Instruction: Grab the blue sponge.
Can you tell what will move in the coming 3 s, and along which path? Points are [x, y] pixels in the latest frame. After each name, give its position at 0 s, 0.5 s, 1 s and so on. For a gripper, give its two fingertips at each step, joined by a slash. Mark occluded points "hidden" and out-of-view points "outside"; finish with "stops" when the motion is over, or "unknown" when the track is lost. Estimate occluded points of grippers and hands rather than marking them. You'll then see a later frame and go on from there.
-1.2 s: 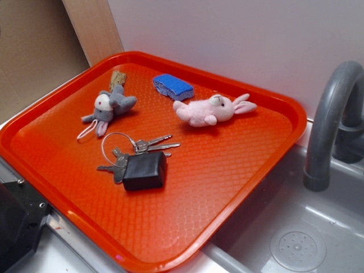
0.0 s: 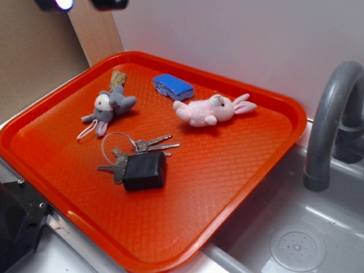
blue sponge: [173, 87] [173, 87] [173, 87] [176, 86] [180, 85] [161, 68] [161, 42]
black robot gripper: [65, 11]/[98, 10] [112, 31]/[151, 22] [150, 65]/[186, 57] [167, 87]/[197, 82] [175, 97]/[197, 95] [151, 77]/[172, 80] [150, 51]/[173, 55]

